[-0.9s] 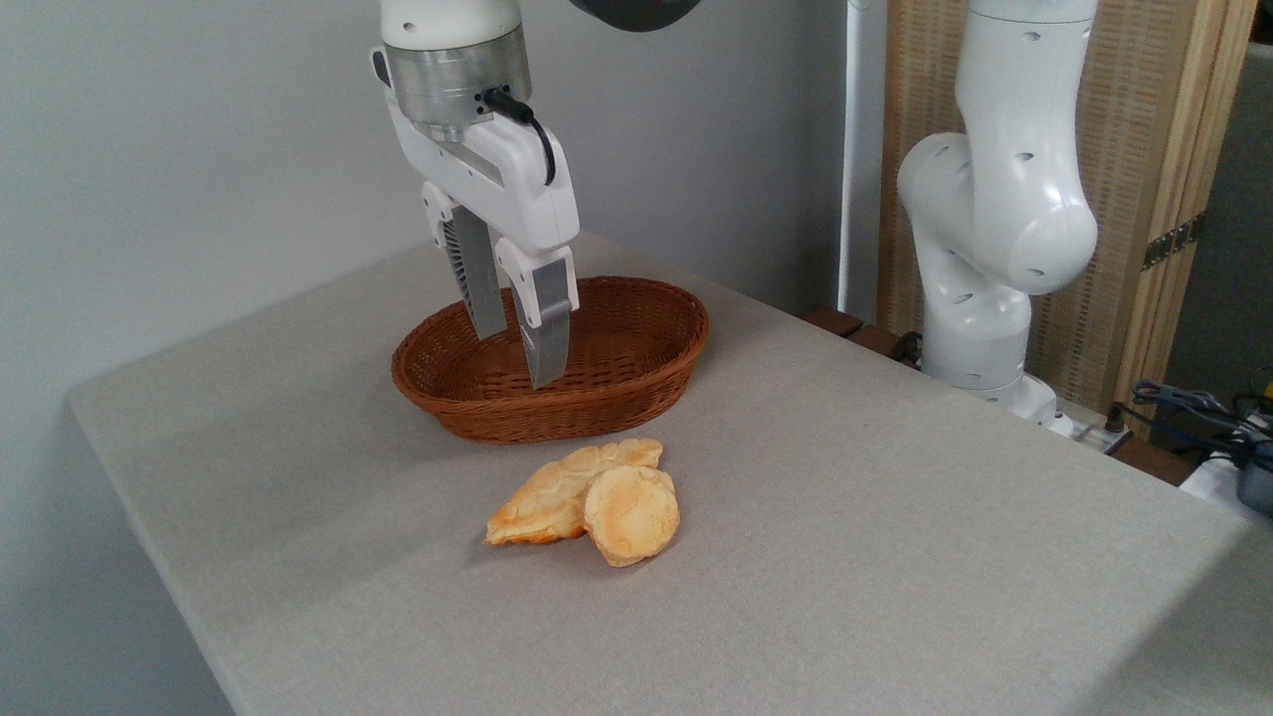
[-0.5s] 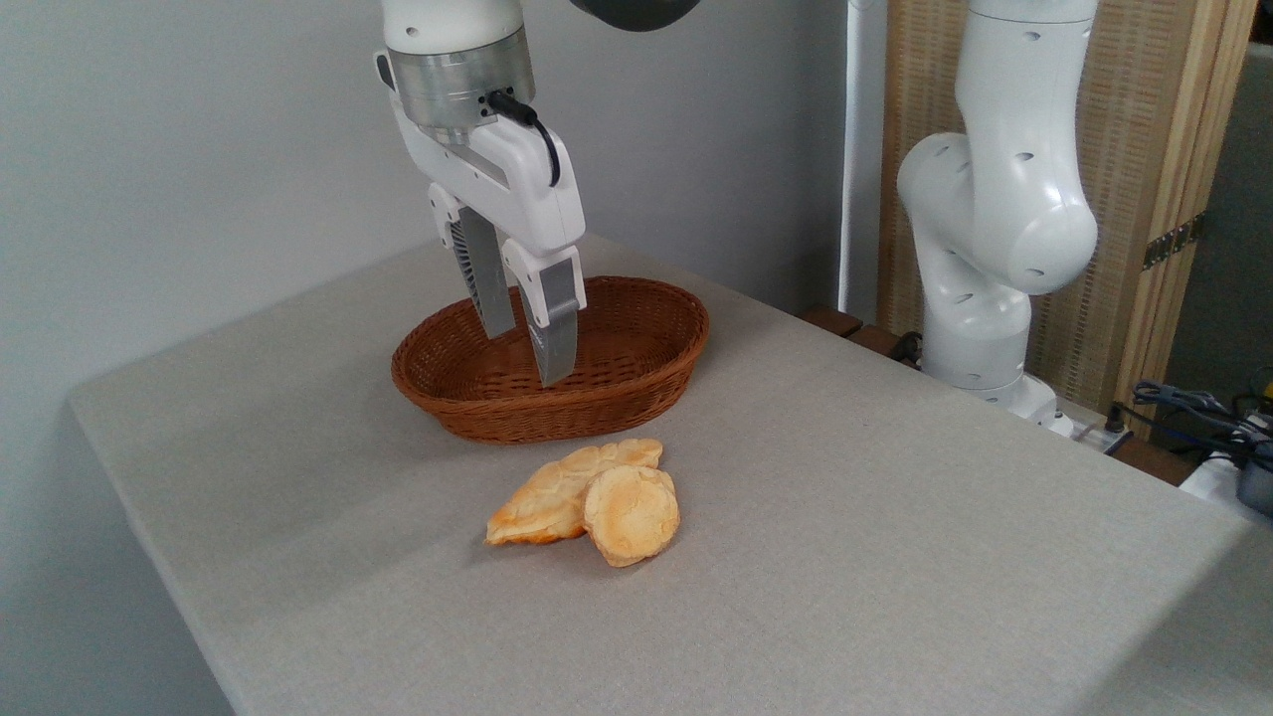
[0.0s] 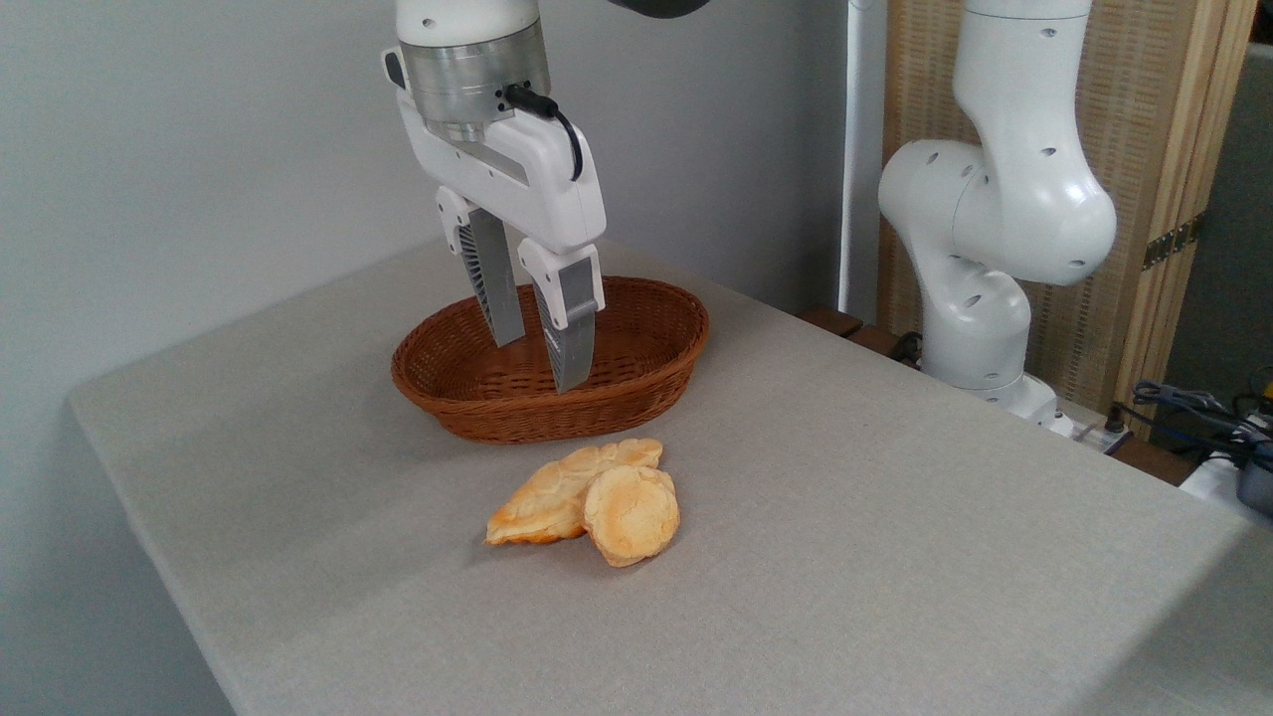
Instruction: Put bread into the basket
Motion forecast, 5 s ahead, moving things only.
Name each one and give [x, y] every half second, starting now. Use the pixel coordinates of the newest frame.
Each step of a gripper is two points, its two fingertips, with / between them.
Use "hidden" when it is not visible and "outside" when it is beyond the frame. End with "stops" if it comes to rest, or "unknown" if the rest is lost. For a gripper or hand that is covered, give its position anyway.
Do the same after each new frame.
round bread bun: [631, 513] [631, 513] [631, 513] [631, 513] [631, 513] [632, 514] [635, 517] [611, 483] [570, 423] [528, 362] [527, 334]
robot gripper: [509, 340]/[573, 384] [515, 342]/[577, 386] [527, 356]/[588, 401] [568, 414]/[627, 468] [600, 455]/[657, 512] [620, 477]/[675, 530] [623, 487]/[673, 540] [598, 457]/[641, 506] [560, 402]/[595, 443] [522, 348]/[549, 381] [523, 322]/[547, 352]

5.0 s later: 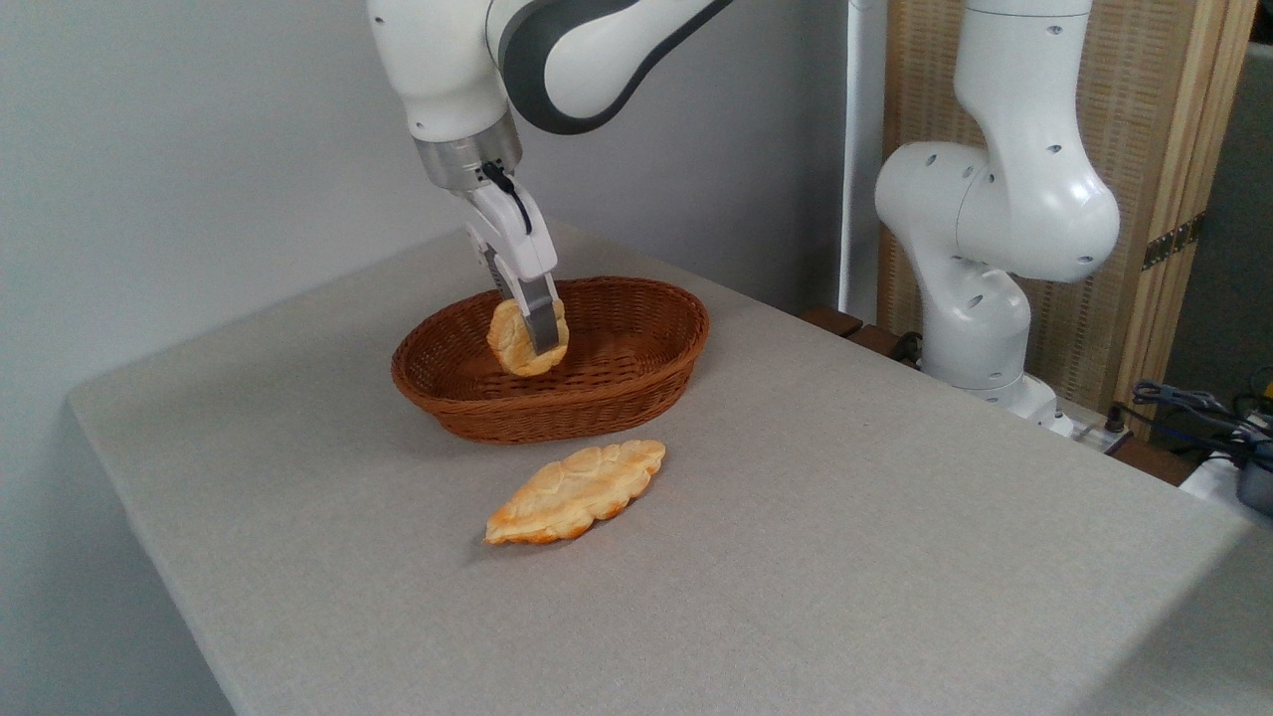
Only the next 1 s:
round bread bun: [527, 334] [557, 358] [553, 357]
robot gripper: [523, 322]/[547, 352] [523, 324]/[559, 362] [490, 328]/[538, 372]

